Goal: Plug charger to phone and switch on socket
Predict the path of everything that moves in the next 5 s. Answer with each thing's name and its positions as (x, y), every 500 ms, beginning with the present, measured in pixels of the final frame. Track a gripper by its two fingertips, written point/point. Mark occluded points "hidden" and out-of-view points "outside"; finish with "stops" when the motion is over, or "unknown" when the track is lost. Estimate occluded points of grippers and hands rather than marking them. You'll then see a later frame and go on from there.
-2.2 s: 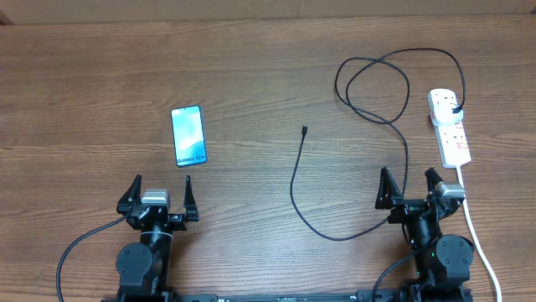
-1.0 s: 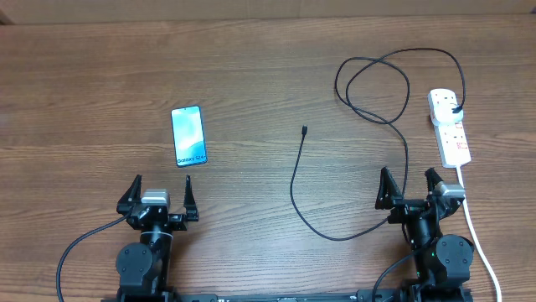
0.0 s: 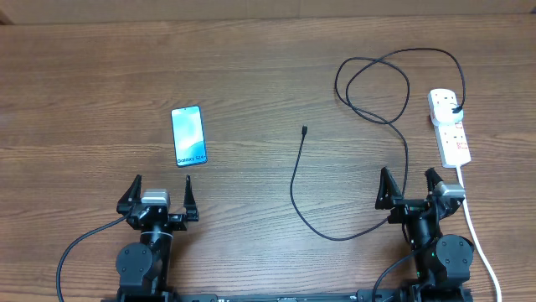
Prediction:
robot's left gripper: (141, 178)/(187, 178) (141, 178)/(187, 178) (141, 178)/(187, 178) (141, 178)/(187, 178) (148, 175)/(194, 179) (156, 173)/(201, 181) (151, 172)/(197, 178) (138, 151)/(188, 156) (144, 96)/(193, 103) (157, 82)/(202, 86) (167, 108)/(207, 102)

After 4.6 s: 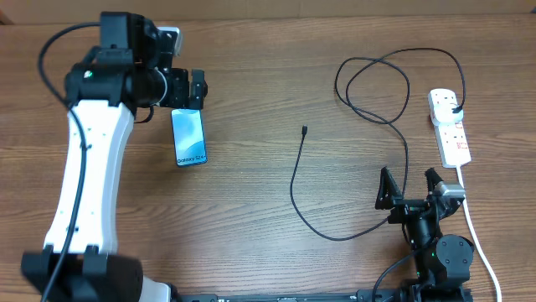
Galaxy smartphone with blue screen: (189, 136) (189, 136) (189, 136) (189, 136) (189, 136) (189, 136) (189, 136) (189, 136) (189, 138) (187, 124) (199, 108)
robot's left gripper: (162, 88)/(205, 91) (168, 113)/(206, 105) (167, 133)/(204, 127) (164, 133)/(202, 127) (167, 131)/(204, 125) (173, 130)/(209, 125) (172, 135)/(208, 130) (174, 138)/(205, 133) (176, 139)/(203, 134) (173, 125)/(201, 120) (185, 102)/(212, 95)

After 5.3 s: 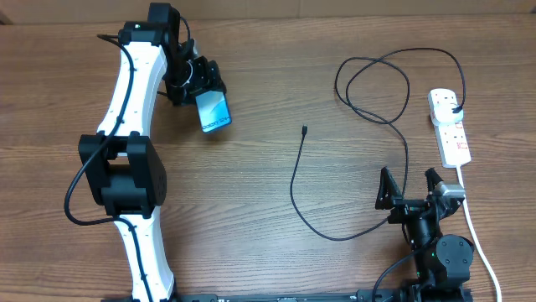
Galaxy smartphone with blue screen: (209, 100) (234, 92) (246, 88) (249, 87) (254, 84) (255, 79) (255, 77) (255, 79) stops
robot's left gripper: (202, 101)/(226, 90) (229, 97)/(247, 78) (241, 95)/(254, 71) (244, 97)/(255, 71) (251, 93)/(258, 61) (254, 91)/(258, 56) (254, 90)/(258, 56) (253, 92)/(257, 58) (253, 95)/(259, 62) stops

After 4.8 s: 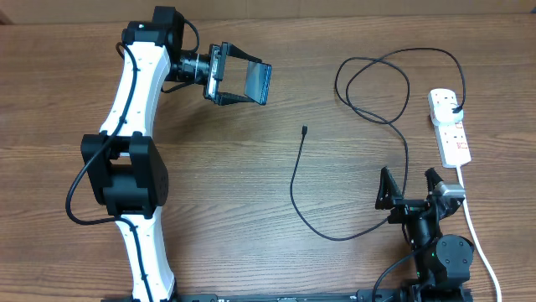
Galaxy smartphone with blue screen: (257, 82) (257, 83) (255, 87) (248, 92) (246, 99) (257, 106) (275, 112) (287, 118) (298, 126) stops
robot's left gripper: (254, 96)/(260, 62) (254, 96)/(260, 63) (251, 99)/(258, 67) (243, 106)/(252, 75) (239, 113)/(252, 86) (251, 118)/(265, 91) (268, 124)/(283, 98) (279, 130)/(296, 104) (293, 138)/(312, 114) stops
robot's right gripper: (386, 169)/(427, 170) (383, 170)/(424, 169) (375, 173)/(413, 169) (369, 157)/(406, 152) (338, 127)/(362, 120) (333, 127)/(348, 133) (314, 128)/(328, 135) (303, 132)/(314, 139) (308, 132)/(316, 137) (312, 137)/(314, 137) (313, 135)/(313, 135)

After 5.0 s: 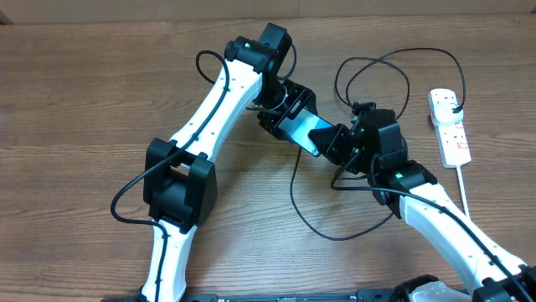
Galaxy smartphone with blue screen: (301, 128) (312, 120) (320, 102) (331, 82) (339, 68) (335, 67) (331, 66) (327, 68) (280, 69) (233, 68) (230, 65)
robot's left gripper: (295, 139)/(314, 115) (303, 129)/(321, 104) (293, 104)/(309, 78) (313, 72)/(330, 44) (320, 65)/(330, 49) (322, 62)/(328, 53) (324, 58)/(324, 56) (323, 57)/(324, 56) (273, 61)/(273, 60) (222, 54)/(222, 54) (222, 49)/(222, 49)
robot's right gripper: (313, 135)/(313, 135) (323, 128)/(323, 128) (333, 108)/(333, 108) (339, 88)/(339, 88) (341, 79)/(341, 79) (333, 80)/(333, 80) (334, 79)/(334, 79) (336, 73)/(332, 86) (331, 99)/(336, 129) (320, 135)/(338, 149) (311, 110)/(331, 121)

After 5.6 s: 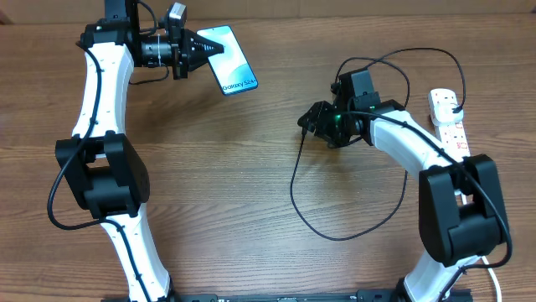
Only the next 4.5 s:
Galaxy smartphone with blue screen: (227, 60) (227, 60) (227, 60) (227, 60) (227, 61) (231, 62) (240, 64) (249, 66) (252, 67) (261, 70)
robot's left gripper: (222, 49)/(222, 49) (222, 49)/(222, 49) (222, 49)/(222, 49) (222, 49)/(222, 49) (222, 50)/(222, 50) (227, 51)/(227, 51) (230, 50)/(230, 50) (244, 53)/(244, 53) (244, 53)/(244, 53) (259, 58)/(259, 58)
robot's right gripper: (302, 123)/(316, 131) (299, 133)/(311, 139) (295, 134)/(306, 140) (296, 138)/(296, 138) (296, 139)/(296, 139) (300, 117)/(300, 117) (321, 109)/(321, 109) (289, 132)/(289, 132) (284, 133)/(284, 133) (283, 132)/(283, 132)

